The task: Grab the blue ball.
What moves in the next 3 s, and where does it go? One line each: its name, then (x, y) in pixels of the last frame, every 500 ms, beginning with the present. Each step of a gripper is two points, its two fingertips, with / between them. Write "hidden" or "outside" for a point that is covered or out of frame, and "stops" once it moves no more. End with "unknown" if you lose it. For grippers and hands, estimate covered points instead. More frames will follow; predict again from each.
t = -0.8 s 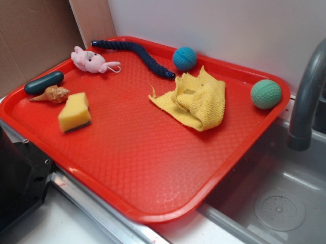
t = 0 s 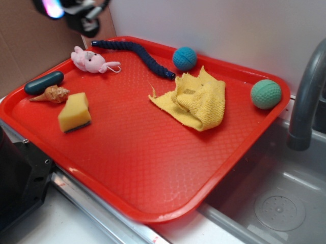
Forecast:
blue dimpled ball: (184, 59) (184, 59) (184, 59) (178, 56) (171, 52) hidden hidden
robot's right gripper: (63, 21)/(91, 33) (145, 41)/(173, 52) (173, 57)/(198, 70) (181, 63)/(204, 76) (178, 60)/(194, 70) (139, 26)/(153, 33) outside

